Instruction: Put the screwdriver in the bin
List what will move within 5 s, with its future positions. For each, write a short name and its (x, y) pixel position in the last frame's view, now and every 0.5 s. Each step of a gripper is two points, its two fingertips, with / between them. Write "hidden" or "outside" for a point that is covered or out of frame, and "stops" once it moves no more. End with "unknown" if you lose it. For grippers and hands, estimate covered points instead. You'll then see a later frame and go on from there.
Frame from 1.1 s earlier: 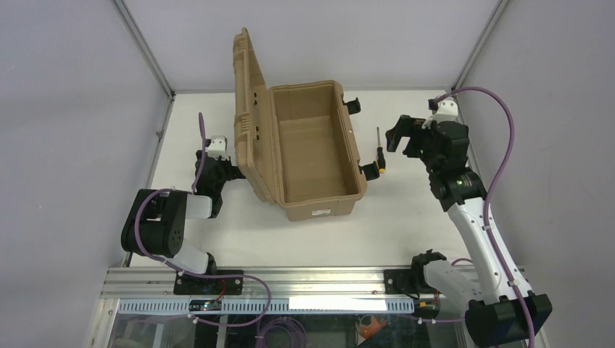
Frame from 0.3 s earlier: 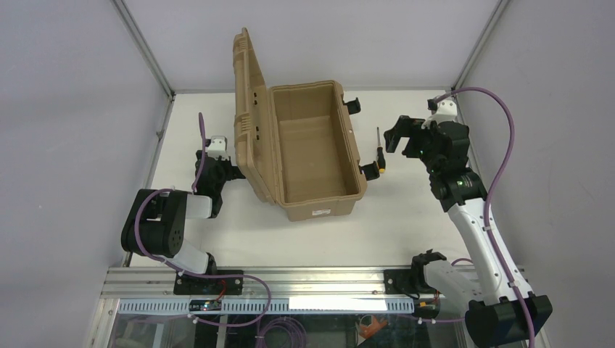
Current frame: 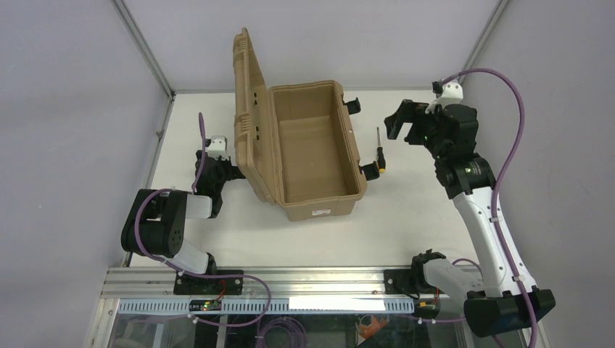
black and yellow screwdriver: (381, 154) (381, 154) (381, 154) (381, 154) (381, 154) (381, 154) (380, 152) (381, 144) (384, 128) (378, 114) (353, 107)
right gripper: (390, 138)/(414, 143) (382, 128)/(411, 134) (375, 122)/(407, 127) (368, 143)/(397, 148) (368, 161)/(395, 165) (372, 165)/(390, 169) (376, 165)/(386, 167) (377, 159)/(387, 161) (381, 146)/(391, 147) (374, 133)/(385, 135) (351, 128)/(362, 127)

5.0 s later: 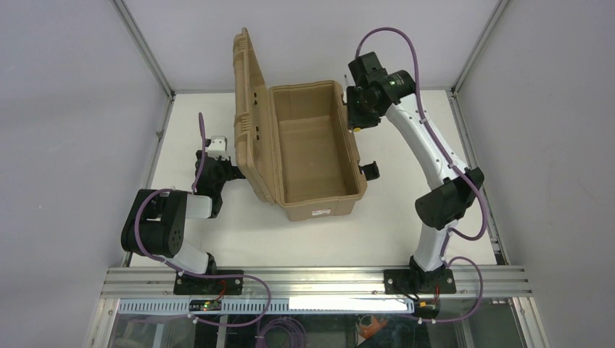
black and yellow screwdriver: (352, 107) (323, 120) (317, 139) (311, 157) (309, 161) stops
right gripper: (350, 128)/(361, 127) (322, 141)/(333, 140) (315, 158)/(326, 156) (308, 174)/(318, 173) (305, 178)/(318, 176) (301, 180)/(320, 179) (299, 156)/(327, 154) (305, 135)/(341, 131) (341, 129)/(380, 128) (368, 152)/(410, 152) (368, 177)/(410, 177)

